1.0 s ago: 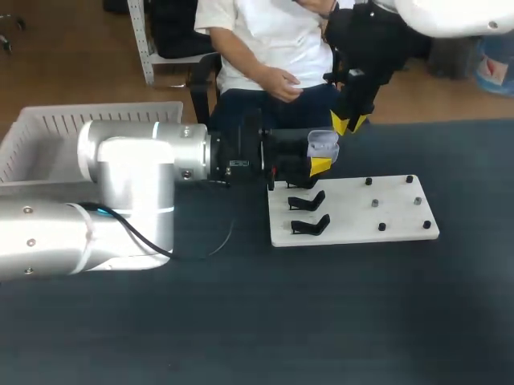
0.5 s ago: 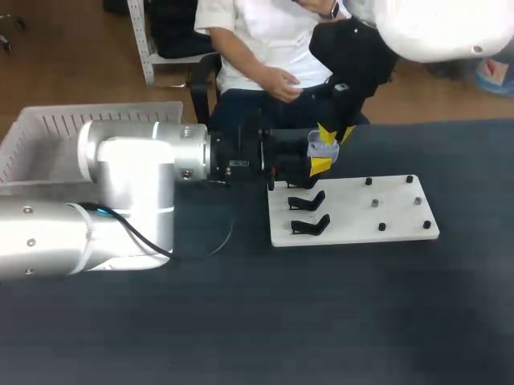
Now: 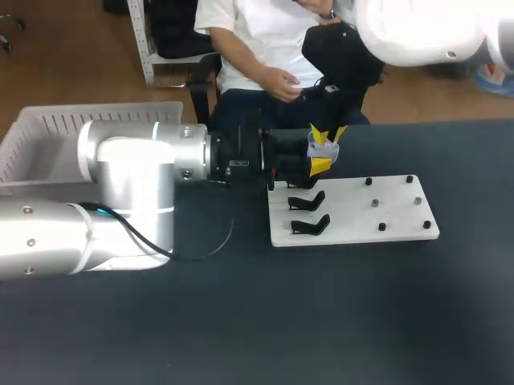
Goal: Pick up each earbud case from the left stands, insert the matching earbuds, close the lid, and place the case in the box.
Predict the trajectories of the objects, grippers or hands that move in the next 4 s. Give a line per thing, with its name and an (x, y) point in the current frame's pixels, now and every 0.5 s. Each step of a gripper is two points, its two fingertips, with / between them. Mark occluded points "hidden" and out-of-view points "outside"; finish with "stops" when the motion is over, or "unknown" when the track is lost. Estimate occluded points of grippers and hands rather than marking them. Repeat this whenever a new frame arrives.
robot's right gripper: (323, 142)/(330, 140) (319, 144)/(326, 142) (319, 147)/(326, 144) (318, 148)/(325, 146) (317, 149)/(326, 146) (312, 148)/(329, 143) (310, 111)/(331, 106) (320, 121)/(352, 119) (325, 134)/(359, 133)

